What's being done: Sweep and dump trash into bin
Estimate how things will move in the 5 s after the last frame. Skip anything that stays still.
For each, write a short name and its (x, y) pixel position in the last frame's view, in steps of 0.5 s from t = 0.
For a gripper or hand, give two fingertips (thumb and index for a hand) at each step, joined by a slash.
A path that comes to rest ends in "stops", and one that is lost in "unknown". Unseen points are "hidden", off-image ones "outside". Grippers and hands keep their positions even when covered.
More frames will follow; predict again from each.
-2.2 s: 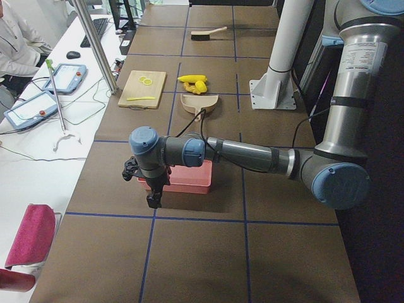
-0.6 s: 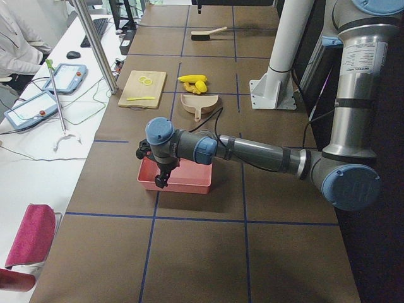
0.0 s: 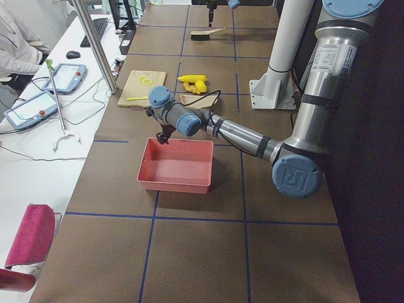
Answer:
hand brush with black bristles: (206, 34) (206, 34) (206, 34) (205, 36) (203, 37) (202, 42) (201, 47) (202, 51) (203, 55) (204, 58) (204, 62)
robot's left gripper: (168, 143)/(182, 131) (171, 131)/(185, 120) (171, 127)/(185, 117) (173, 119)/(187, 111) (177, 113)/(193, 109) (188, 112)/(203, 110) (193, 113)/(208, 112) (194, 115)/(208, 115) (195, 117)/(202, 117) (190, 115)/(195, 116) (186, 113)/(191, 115)
robot's right gripper: (209, 26)/(209, 23) (215, 31)/(215, 27) (217, 34)/(217, 29) (216, 33)/(216, 32) (215, 36)/(215, 34) (214, 42)/(213, 41) (214, 46)/(214, 45) (216, 52)/(216, 50) (216, 55)/(216, 53) (218, 58)/(218, 57) (219, 62)/(220, 60)

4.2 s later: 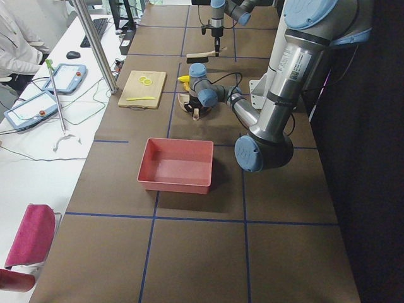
hand brush with black bristles: (203, 56) (204, 60) (205, 63) (205, 65) (204, 66) (204, 67) (203, 70) (202, 72) (201, 74) (199, 74) (196, 73)
beige dustpan: (197, 104) (195, 103) (194, 102) (194, 102) (194, 102) (195, 102) (194, 100) (193, 98) (193, 96) stops
robot's left gripper: (194, 116)/(199, 116) (187, 115)/(193, 116) (186, 113)/(191, 114) (187, 114)/(192, 116) (188, 113)/(193, 114) (190, 114)/(195, 115) (193, 113)/(198, 114) (192, 111)/(197, 112) (190, 108)/(195, 108) (191, 103)/(196, 102) (191, 104)/(196, 104)
robot's right gripper: (217, 56)/(217, 54) (219, 60)/(219, 58) (220, 64)/(220, 62) (218, 67)/(218, 65) (218, 68)/(218, 66) (217, 68)/(218, 66) (217, 69)/(218, 67) (218, 71)/(218, 69) (216, 76)/(216, 74) (214, 81)/(215, 79) (213, 81)/(213, 79)

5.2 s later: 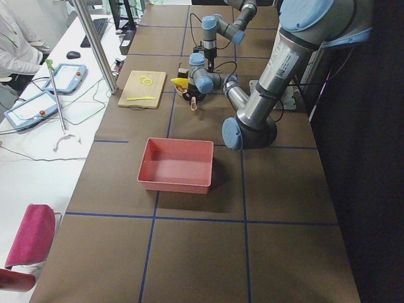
hand brush with black bristles: (195, 73) (192, 57) (188, 41) (186, 32) (184, 33) stops
beige dustpan: (192, 93) (183, 92) (174, 90) (164, 102) (154, 129) (143, 155) (144, 165) (145, 159) (148, 139) (156, 122) (176, 113)
yellow corn cob: (186, 82) (176, 79) (167, 76) (156, 86) (145, 110) (134, 135) (161, 149) (175, 154) stops
yellow toy potato: hidden hidden hidden hidden hidden (150, 148) (167, 160) (174, 165) (172, 165) stops
yellow-brown toy ginger root: (183, 90) (174, 87) (166, 85) (159, 97) (155, 126) (152, 156) (158, 162) (160, 165) (157, 165) stops
robot's left gripper: (190, 105)/(195, 105) (186, 101)/(191, 101) (177, 99)/(183, 99) (160, 116)/(166, 114) (142, 151)/(149, 151) (124, 171)/(132, 174) (113, 174)/(120, 179) (111, 173)/(118, 178) (118, 164)/(125, 168) (139, 132)/(146, 134) (179, 121)/(185, 122)
robot's right gripper: (212, 78)/(212, 76) (207, 52)/(207, 51) (202, 38)/(202, 37) (199, 36)/(200, 35) (198, 37)/(198, 36) stops

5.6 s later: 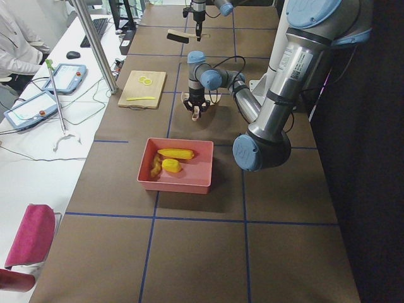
hand brush with black bristles: (184, 37) (185, 37) (185, 38) (185, 38) (185, 38) (193, 37) (199, 36) (203, 37) (208, 37) stops
robot's left gripper: (199, 116)/(204, 117) (200, 116)/(206, 116) (199, 116)/(204, 116) (193, 114)/(204, 115) (180, 106)/(196, 110) (159, 118)/(176, 121) (146, 137)/(163, 137) (144, 141)/(161, 140) (144, 142)/(161, 141) (143, 143)/(162, 142) (136, 151)/(156, 148)
robot's right gripper: (198, 41)/(198, 39) (198, 42)/(199, 40) (199, 42)/(199, 41) (199, 42)/(199, 41) (199, 43)/(199, 41) (207, 40)/(207, 38) (218, 35)/(218, 33) (222, 35)/(222, 33) (221, 35)/(221, 34) (217, 30)/(218, 25) (211, 17)/(213, 14)

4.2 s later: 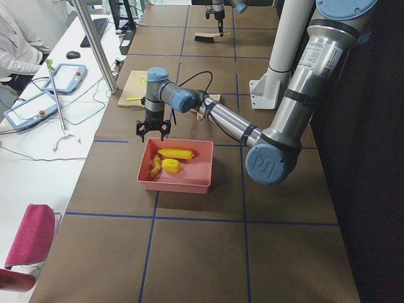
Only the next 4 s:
hand on the right: outside outside outside outside outside outside outside (33, 52)/(36, 55) (28, 61)/(32, 64)
robot's left gripper: (144, 143)/(161, 141) (142, 144)/(161, 143) (133, 161)/(153, 156) (133, 189)/(147, 174) (137, 203)/(148, 185) (142, 205)/(151, 185) (146, 206)/(153, 185) (146, 212)/(153, 192) (147, 213)/(155, 192)
robot's right gripper: (220, 35)/(221, 33) (214, 24)/(216, 20) (209, 13)/(211, 9) (206, 6)/(207, 2) (202, 4)/outside (199, 1)/outside stops

